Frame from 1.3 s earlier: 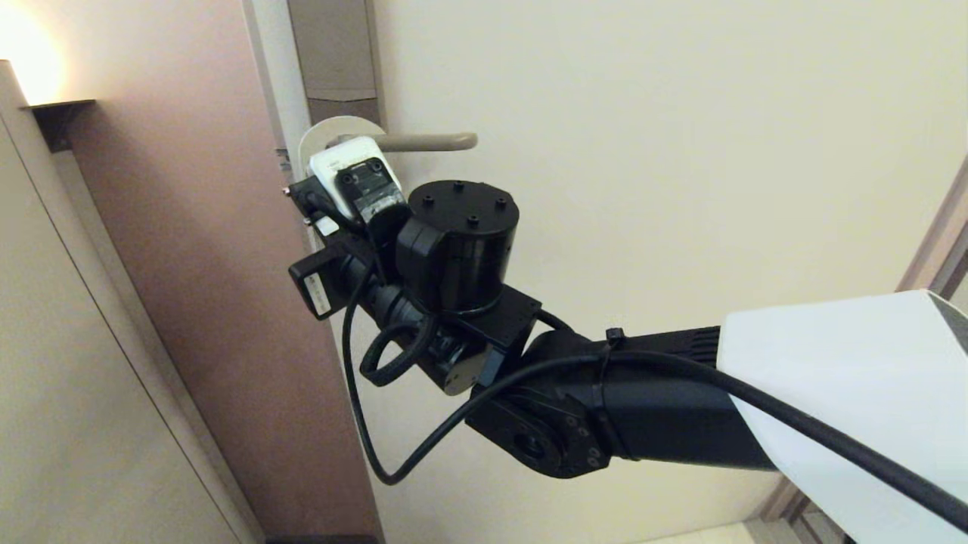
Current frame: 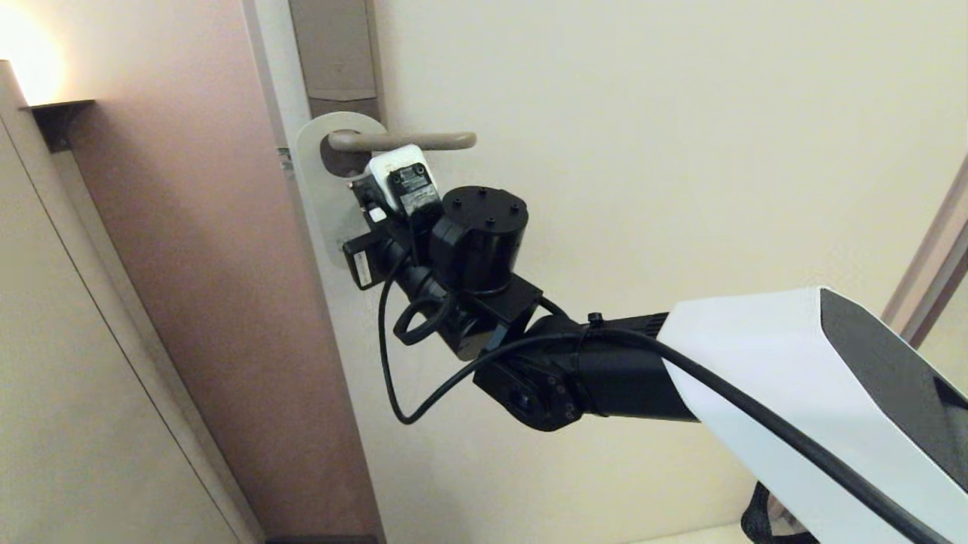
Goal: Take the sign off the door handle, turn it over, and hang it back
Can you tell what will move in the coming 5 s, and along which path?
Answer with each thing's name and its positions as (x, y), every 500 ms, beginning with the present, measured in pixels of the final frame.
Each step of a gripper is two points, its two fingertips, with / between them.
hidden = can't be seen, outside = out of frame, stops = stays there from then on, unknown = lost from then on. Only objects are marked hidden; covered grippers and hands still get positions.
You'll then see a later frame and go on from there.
robot's right gripper: (364, 198)/(366, 197) (377, 221)/(378, 221) (458, 246)/(459, 246) (676, 238)/(678, 237) (833, 261)/(835, 261) (938, 365)/(940, 364) outside outside outside outside outside

